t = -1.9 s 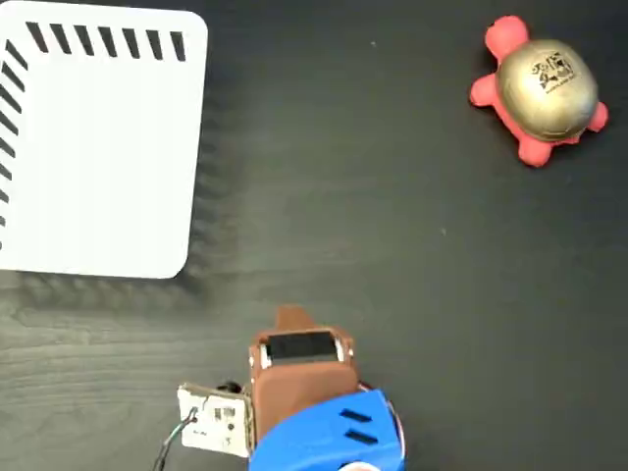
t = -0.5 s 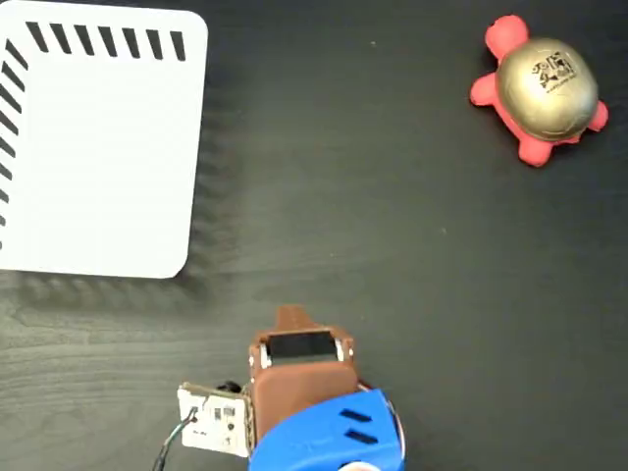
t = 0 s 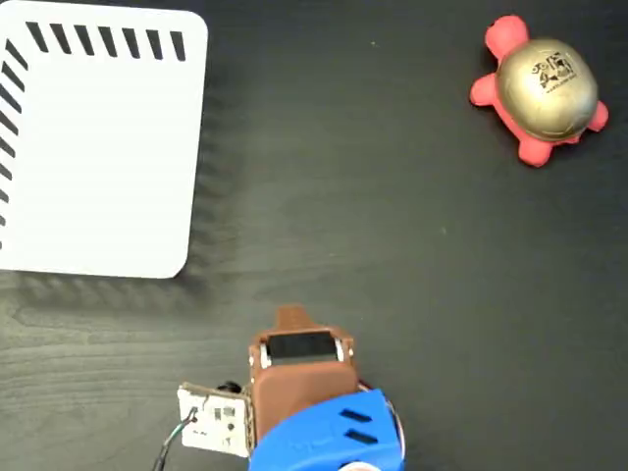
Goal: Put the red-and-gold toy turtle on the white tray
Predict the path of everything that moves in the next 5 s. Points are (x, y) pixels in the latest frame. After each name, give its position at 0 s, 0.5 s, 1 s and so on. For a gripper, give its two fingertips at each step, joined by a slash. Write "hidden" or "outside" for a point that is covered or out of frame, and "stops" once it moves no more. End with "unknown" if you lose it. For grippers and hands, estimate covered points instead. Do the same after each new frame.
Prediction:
robot gripper: (289, 307)/(296, 309) (310, 257)/(319, 259) (423, 162)/(437, 160) (514, 88)/(541, 76) (534, 78)/(587, 46) (514, 101)/(587, 62) (511, 107)/(585, 65) (505, 112)/(581, 69) (498, 115)/(573, 73) (497, 112)/(568, 73) (503, 108)/(567, 74)

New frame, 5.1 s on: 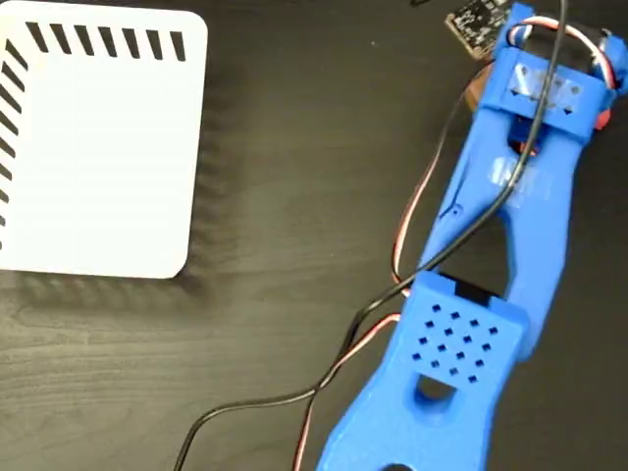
red-and-gold toy turtle: (542, 89) (545, 87) (555, 72) (515, 48) (295, 85) (118, 151) (110, 156) (109, 143) (118, 129) stops
robot gripper: (504, 107)/(566, 75) (510, 104)/(569, 72) (520, 90)/(580, 57) (482, 70)/(540, 28) (278, 120)/(309, 53) (117, 193)/(118, 110) (110, 197)/(109, 116) (102, 191)/(102, 104) (88, 187)/(92, 93) (70, 143)/(79, 98) (167, 210)/(177, 190)

